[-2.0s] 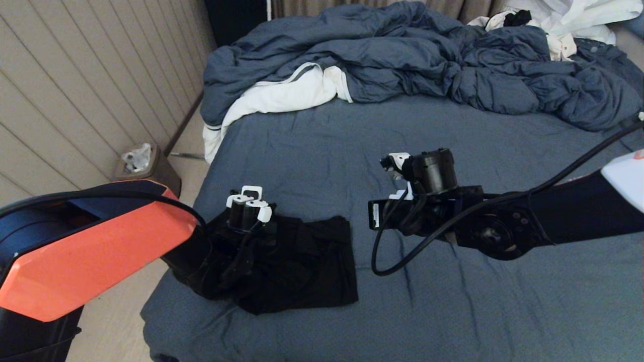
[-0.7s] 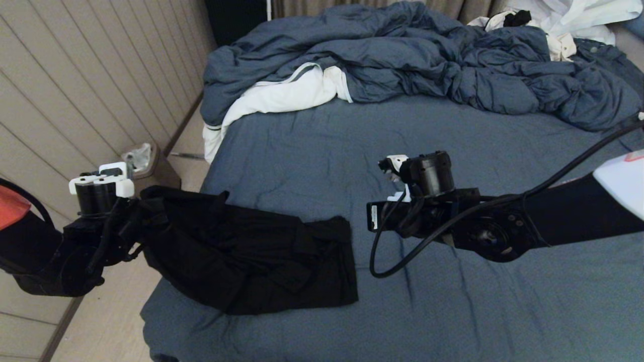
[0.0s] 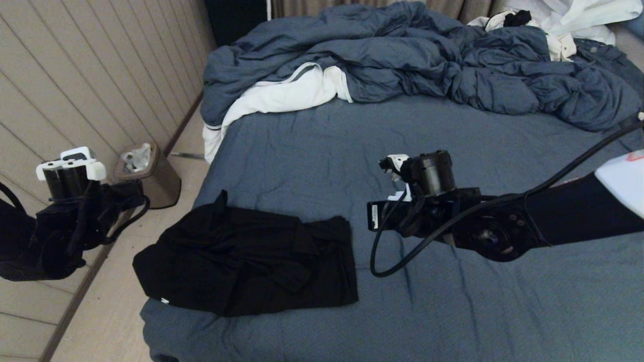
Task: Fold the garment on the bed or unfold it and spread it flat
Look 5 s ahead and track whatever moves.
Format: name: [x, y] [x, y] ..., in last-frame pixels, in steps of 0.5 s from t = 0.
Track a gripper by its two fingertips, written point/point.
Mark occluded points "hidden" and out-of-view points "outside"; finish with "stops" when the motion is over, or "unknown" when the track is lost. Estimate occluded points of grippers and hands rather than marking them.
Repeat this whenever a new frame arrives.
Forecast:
black garment: [247, 260] [247, 260] [247, 260] [247, 260] [247, 260] [247, 260] [247, 260] [247, 260] [277, 257] [337, 254] [405, 255]
robot's left gripper: [103, 195]/[141, 183] [122, 200]/[166, 181] [190, 213]/[203, 204] [200, 221]/[201, 220] [202, 231]/[203, 230] [203, 235]/[204, 235] [204, 237]/[204, 236] [204, 237]/[204, 237] [205, 240]/[206, 240] [208, 244]/[209, 244] [213, 249]/[214, 249]
robot's right gripper: [372, 213]/[373, 213] [381, 211]/[382, 211] [394, 249]/[396, 249] [378, 265]/[383, 264] [348, 265]/[373, 262] [326, 265]/[357, 261] [325, 267]/[346, 264] [335, 262]/[336, 262] [374, 258]/[376, 258] [466, 249]/[467, 250] [533, 253]/[535, 254]

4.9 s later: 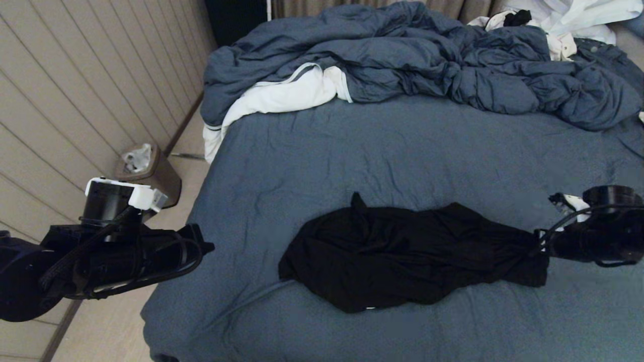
robot's left gripper: [213, 249]/[213, 248] [213, 249]/[214, 249] [214, 251]/[215, 250] [218, 253]/[219, 253] [225, 261]/[226, 260] [229, 265]/[230, 265] [234, 261]/[235, 260] stops
robot's right gripper: [528, 251]/[529, 251] [524, 256]/[545, 260] [537, 230]/[563, 236] [468, 201]/[469, 202] [389, 201]/[390, 201] [362, 214]/[380, 211] [352, 217]/[379, 214] [363, 206]/[364, 206] [363, 179]/[364, 178] [365, 165]/[366, 165] [360, 168]/[363, 167]

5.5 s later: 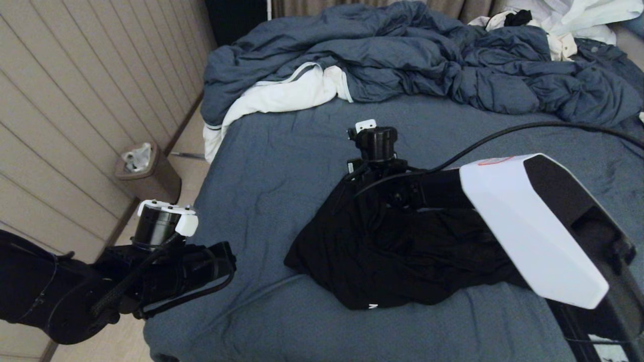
robot's left gripper: [234, 261]/[235, 260] [233, 260]/[234, 260] [242, 263]/[243, 263] [250, 272]/[251, 271] [251, 275]/[252, 275] [251, 276]/[252, 276] [252, 278]/[253, 278] [253, 279]/[254, 278] stops
robot's right gripper: [356, 161]/[382, 155] [389, 165]/[411, 164] [474, 218]/[475, 219] [437, 266]/[438, 266] [387, 268]/[400, 268] [354, 259]/[383, 257] [346, 246]/[381, 243] [350, 261]/[371, 257] [359, 267]/[361, 266] [369, 283]/[371, 282] [359, 283]/[382, 275]

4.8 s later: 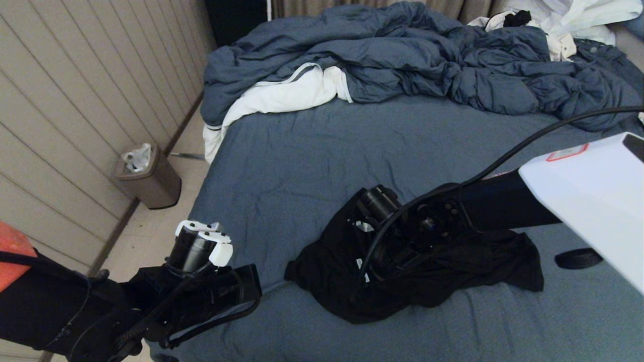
robot's left gripper: [256, 281]/[257, 281] [256, 280]/[257, 280] [259, 260]/[259, 260] [301, 220]/[302, 220] [355, 215]/[356, 215] [375, 236]/[376, 236] [375, 240]/[376, 240] [375, 240]/[376, 240] [375, 242]/[376, 242] [375, 244]/[376, 244] [375, 237]/[377, 237]
robot's right gripper: [366, 284]/[379, 279] [368, 266]/[400, 259] [459, 242]/[461, 242] [483, 245]/[485, 245] [492, 253]/[506, 253] [475, 268]/[508, 268] [464, 271]/[503, 274] [451, 258]/[491, 264] [459, 257]/[479, 261] [474, 255]/[475, 255] [517, 297]/[519, 297]

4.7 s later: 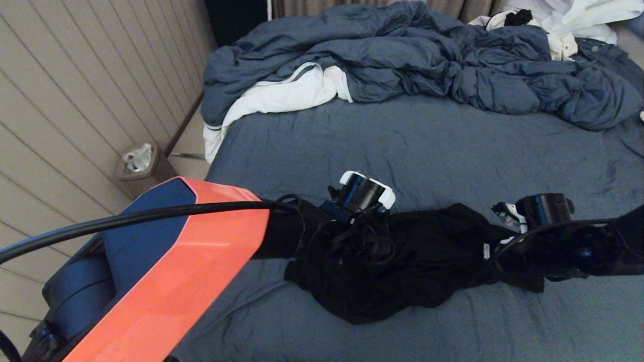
black garment: [404, 258] [414, 264] [417, 269] [425, 264] [429, 257] [421, 249] [413, 248] stops
robot's left gripper: [375, 242]/[376, 242] [376, 235]/[377, 235] [376, 230]/[377, 230] [376, 227]/[377, 227] [376, 221]/[377, 221] [376, 212]/[377, 211] [375, 207]/[376, 207] [384, 224]/[385, 224] [389, 233]/[390, 233] [412, 263]/[413, 263] [403, 252]/[404, 252]
robot's right gripper: [481, 264]/[482, 264] [535, 315]/[537, 315] outside [575, 297]/[577, 297] [580, 219]/[582, 219] [506, 151]/[507, 151] [439, 112]/[440, 112] [406, 109]/[407, 109] [400, 121]/[402, 121] [408, 125]/[413, 126] [411, 122]/[442, 122]

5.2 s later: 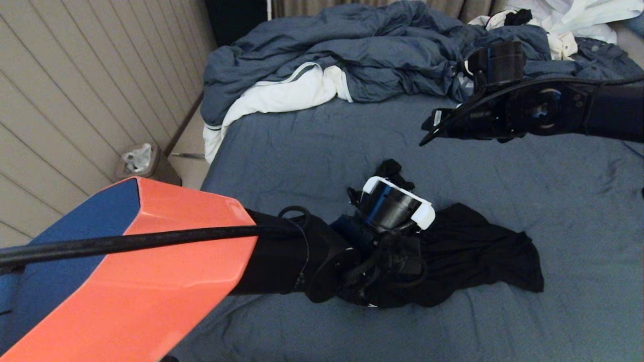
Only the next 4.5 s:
robot's left gripper: [398, 249]/[399, 249] [360, 213]/[361, 213] [357, 216]/[358, 216] [357, 219]/[358, 219] stops
robot's right gripper: [422, 129]/[459, 130] [438, 195]/[479, 197] [448, 212]/[487, 216] [489, 215]/[492, 215] [540, 238]/[541, 238] [540, 251]/[567, 254] [518, 246]/[558, 253] [503, 239]/[546, 251] [492, 234]/[529, 245] [506, 238]/[508, 239]

